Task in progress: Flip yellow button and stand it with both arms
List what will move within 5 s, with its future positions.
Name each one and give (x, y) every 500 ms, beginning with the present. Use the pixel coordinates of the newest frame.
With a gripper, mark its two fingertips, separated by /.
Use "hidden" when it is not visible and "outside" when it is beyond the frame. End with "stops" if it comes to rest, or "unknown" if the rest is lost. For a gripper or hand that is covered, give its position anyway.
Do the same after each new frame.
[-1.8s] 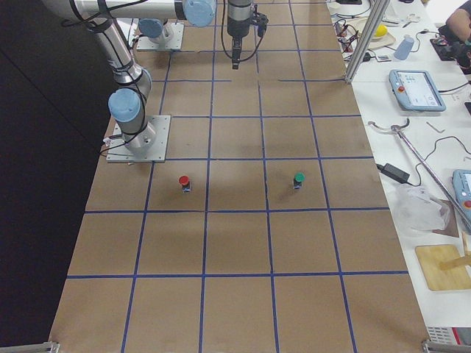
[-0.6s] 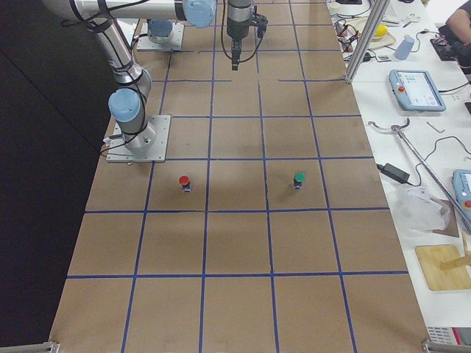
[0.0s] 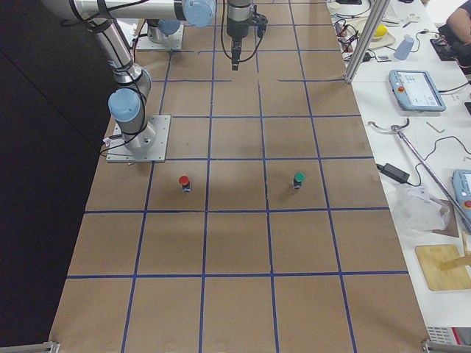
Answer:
robot's left gripper: outside/(238, 4) (245, 3)/(238, 10) (247, 8)/(238, 13) (246, 10)/(240, 14) (245, 11)/(241, 13) (247, 10)/(243, 12) (247, 17)/(244, 17) (242, 23)/(240, 20) (242, 10)/(241, 2) (243, 5)/outside (243, 5)/outside
robot's right gripper: (236, 56)/(235, 70) (236, 56)/(234, 71) (236, 56)/(234, 71) (236, 57)/(235, 71) (238, 57)/(234, 71) (240, 57)/(234, 71) (248, 48)/(236, 64) (254, 37)/(238, 52) (258, 28)/(239, 41) (260, 13)/(239, 23) (256, 7)/(236, 18)

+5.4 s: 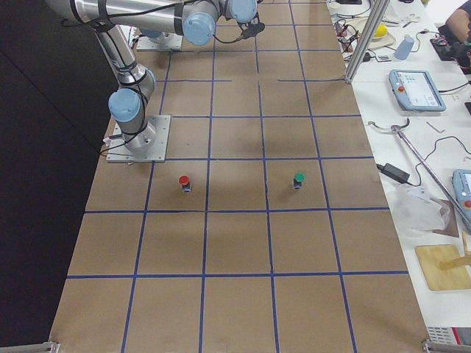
yellow push button: hidden hidden hidden hidden hidden hidden hidden hidden (231, 60) (230, 86) (229, 111)
robot's left gripper: (243, 5)/outside (243, 4)/outside (243, 4)/outside (243, 4)/outside (242, 4)/outside (242, 5)/outside (241, 7)/outside (245, 16)/(247, 6) (255, 11)/(255, 12) outside outside
robot's right gripper: (254, 4)/(233, 14) (253, 4)/(233, 14) (254, 2)/(234, 11) (252, 3)/(236, 10) (248, 4)/(239, 8) (248, 4)/(239, 8) (252, 11)/(243, 15) (251, 29)/(243, 35) (239, 58)/(234, 66) (232, 81)/(232, 89) (234, 105)/(236, 113)

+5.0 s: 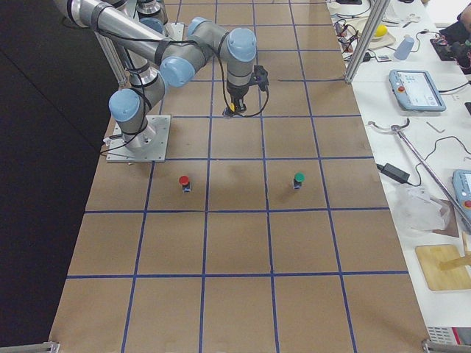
yellow push button: (229, 110) (231, 139) (232, 163) (235, 169) (237, 175) (239, 179) stops
robot's right gripper: (234, 104)/(236, 112) (233, 138)/(238, 144) (231, 156)/(239, 161) (235, 169)/(243, 172) (236, 173)/(245, 175) (231, 172)/(248, 178) (228, 168)/(244, 181) (223, 142)/(231, 161) (228, 108)/(229, 126) (237, 77)/(234, 94) (236, 54)/(230, 69)

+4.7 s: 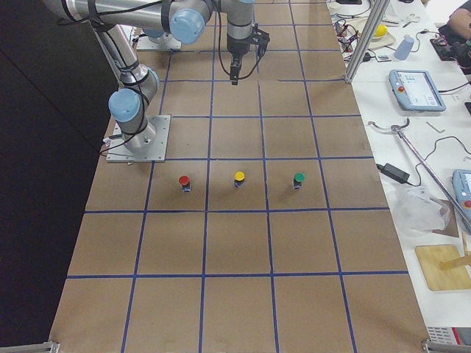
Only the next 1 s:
robot's right gripper: (239, 67)/(234, 83) (234, 52)/(228, 67) (232, 53)/(227, 67)

